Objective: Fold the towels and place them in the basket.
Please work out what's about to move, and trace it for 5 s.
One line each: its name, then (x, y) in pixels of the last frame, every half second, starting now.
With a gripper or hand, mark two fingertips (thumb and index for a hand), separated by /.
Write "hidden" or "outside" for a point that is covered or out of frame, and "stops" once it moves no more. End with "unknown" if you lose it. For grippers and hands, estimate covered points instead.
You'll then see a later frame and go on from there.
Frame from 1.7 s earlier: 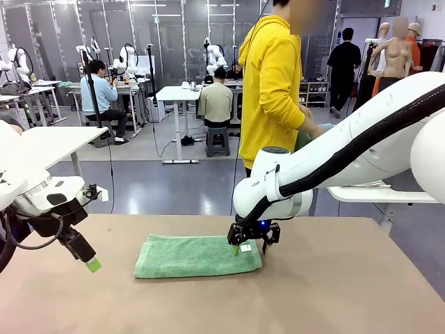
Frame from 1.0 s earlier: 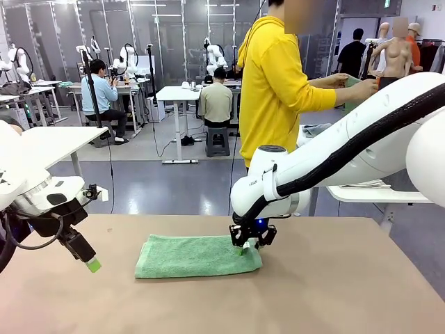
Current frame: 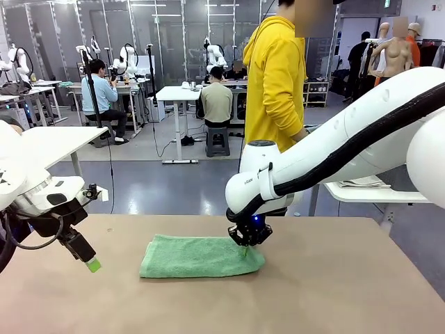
green towel with white tag: (202, 257) (239, 254) (250, 253) (242, 254) (234, 255) stops
hand on the left: (307, 141)/(307, 149) outside outside outside outside outside outside (298, 177)/(292, 183) (298, 176)/(293, 181) (297, 175)/(288, 181) (296, 171)/(287, 178)
robot's right gripper: (247, 254)/(245, 254) (284, 239)/(282, 239) (280, 221)/(278, 222) (247, 224)/(245, 225) (228, 238)/(225, 238) (234, 238)/(208, 243) (233, 235)/(204, 239) (234, 234)/(205, 237) (234, 234)/(205, 237) (234, 234)/(205, 237) (248, 224)/(217, 224)

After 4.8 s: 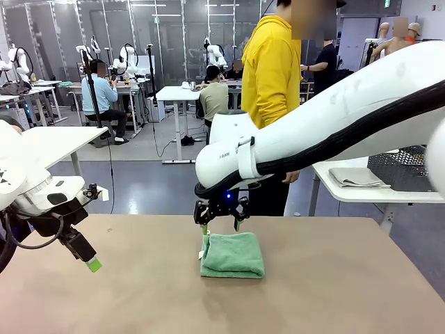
green towel with white tag: (232, 255) (232, 255) (232, 255) (232, 255) (232, 255) (227, 255) (222, 255) (218, 255) (217, 255) (230, 255) (263, 255)
green towel: hidden hidden hidden hidden hidden hidden hidden (330, 156) (336, 162) (345, 169) hidden
hand on the left: (296, 175)/(285, 182) (296, 165)/(290, 172) (296, 156)/(294, 163) (327, 138)/(330, 144) (330, 134)/(334, 141) (329, 136)/(333, 142) (328, 137)/(332, 143) (327, 138)/(332, 144) outside outside outside
hand on the right: outside outside (319, 130)/(323, 135) (302, 136)/(298, 141) outside outside outside outside outside outside outside
robot's right gripper: (235, 229)/(206, 231) (272, 229)/(243, 223) (279, 243)/(254, 231) (273, 254)/(252, 240) (263, 257)/(242, 242) (258, 261)/(238, 246) (242, 254)/(237, 249) (239, 255)/(235, 252) (237, 254)/(235, 253) (237, 254)/(236, 253) (260, 253)/(259, 252)

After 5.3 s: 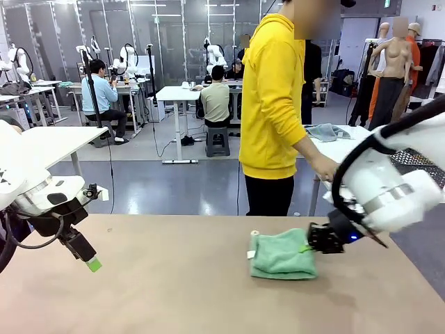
green towel with white tag: (283, 255) (336, 262) (348, 258) stops
light blue towel: (325, 132) (325, 132) (325, 132) (325, 132) (325, 132) (325, 132) (325, 132) (325, 132) (323, 121) (320, 108) (309, 106)
hand on the left: (339, 173)/(334, 182) (268, 181)/(258, 187) (298, 176)/(289, 183) (300, 177)/(291, 184) (300, 183)/(291, 190) (300, 190)/(290, 196) (295, 183)/(285, 190) (286, 168)/(276, 174) (292, 152)/(283, 159) (301, 137)/(295, 144) (298, 127)/(296, 135)
hand on the right: outside outside outside outside outside outside outside (304, 129)/(311, 129) (305, 116)/(312, 114) (306, 99)/(313, 96) (302, 92)/(308, 89)
robot's left gripper: (97, 268)/(84, 255) (97, 268)/(84, 255) (97, 268)/(84, 255) (97, 268)/(84, 255) (97, 268)/(84, 255) (97, 268)/(84, 255) (97, 268)/(84, 255) (97, 268)/(84, 255) (97, 267)/(84, 254) (79, 219)/(68, 206) (24, 165)/(12, 147)
robot's right gripper: (299, 253)/(297, 252) (355, 262)/(353, 261) (370, 257)/(366, 254) (386, 252)/(363, 241) (382, 238)/(356, 230) (378, 235)/(348, 239) (365, 243)/(337, 250) (369, 239)/(340, 245) (368, 239)/(339, 245) (399, 197)/(372, 208) (409, 148)/(380, 157)

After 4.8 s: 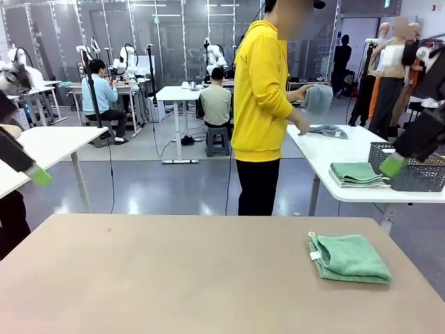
light blue towel: (318, 99) (295, 116) (272, 133) (239, 161) (225, 186) (220, 196) (202, 214) (187, 243) (198, 285) (195, 275) (194, 271)
hand on the left: (307, 127)/(302, 135) (285, 126)/(285, 135) (262, 125)/(268, 134) (222, 149)/(225, 158) (196, 164)/(197, 172) (188, 162)/(189, 169) (152, 152)/(148, 166) (123, 164)/(115, 183) (152, 245)/(144, 256) (159, 225)/(152, 234) (195, 197)/(193, 206)
hand on the right: (307, 89)/(314, 86) (293, 96)/(300, 93) (279, 102)/(285, 101) (255, 118)/(263, 124) (248, 154)/(252, 163) (252, 170)/(256, 175) (257, 160)/(265, 165) (258, 169)/(269, 175) (250, 247)/(256, 254) (252, 224)/(259, 233) (261, 196)/(269, 203)
robot's left gripper: (45, 180)/(34, 165) (15, 160)/(3, 140) stops
robot's right gripper: (412, 159)/(385, 169) (402, 153)/(374, 162) stops

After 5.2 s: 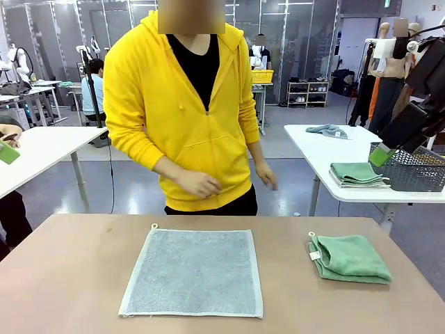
gray-blue towel: (328, 131) (328, 131) hidden hidden hidden (324, 117) (322, 128) (314, 134) (313, 139) (338, 129) (365, 120)
hand on the left: (218, 184)/(218, 193) (261, 175)/(256, 187) outside outside outside (318, 106)/(322, 111) (331, 112)/(330, 120) (323, 117)/(321, 126) (323, 133)/(319, 141) (342, 116)/(340, 124) (356, 105)/(358, 113)
hand on the right: (266, 183)/(274, 189) (269, 160)/(273, 167) (288, 133)/(294, 135) (300, 117)/(307, 117) (307, 109)/(314, 108) (314, 101)/(321, 99) (317, 110)/(323, 110) (309, 119)/(314, 122) (306, 129)/(310, 134) (322, 113)/(327, 116) (334, 99)/(340, 100)
robot's left gripper: (16, 160)/(5, 140) (41, 196)/(40, 161) (65, 248)/(77, 210) (90, 270)/(102, 233) (92, 271)/(103, 233) (99, 286)/(112, 250) (111, 308)/(124, 274) (122, 311)/(132, 277) (123, 319)/(133, 286) stops
robot's right gripper: (402, 152)/(374, 161) (361, 169)/(343, 193) (313, 214)/(305, 245) (293, 246)/(286, 279) (293, 247)/(286, 280) (286, 260)/(283, 294) (269, 277)/(272, 313) (258, 289)/(262, 327) (255, 289)/(258, 325) (254, 288)/(257, 324) (253, 287)/(256, 322)

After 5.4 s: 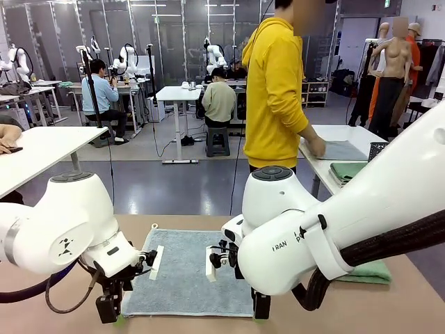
gray-blue towel: (337, 150) (329, 148) (334, 149) (334, 149) (335, 149) (335, 149) (336, 149) (334, 145) (330, 138) (328, 136) (329, 144)
hand on the left: (323, 148)/(319, 157) (340, 142)/(336, 150) (359, 145)/(353, 152) (361, 146)/(354, 154) (362, 148)/(355, 156) (360, 150)/(352, 158) (344, 150)/(338, 158) (327, 152)/(321, 161) (309, 157)/(304, 165) outside outside
hand on the right: (307, 138)/(311, 141) outside (326, 136)/(332, 138) (326, 136)/(333, 139) (326, 136)/(333, 139) (326, 136)/(334, 139) outside outside (321, 116)/(329, 115) (323, 117)/(331, 116) (330, 132)/(338, 132)
robot's left gripper: (121, 323)/(131, 290) (121, 327)/(132, 294) (121, 332)/(131, 299) (121, 332)/(131, 299) (121, 332)/(131, 300) (128, 321)/(131, 311) (130, 316)/(132, 307) (131, 310)/(131, 309) (132, 298)/(132, 298) (133, 279)/(133, 279) (133, 279)/(133, 279)
robot's right gripper: (253, 288)/(255, 323) (254, 289)/(256, 324) (253, 292)/(256, 327) (254, 295)/(257, 330) (256, 300)/(258, 333) (256, 312)/(257, 320) (256, 310)/(256, 315) (255, 308)/(256, 311) (253, 296)/(253, 299) (253, 284)/(253, 286) (254, 285)/(254, 287)

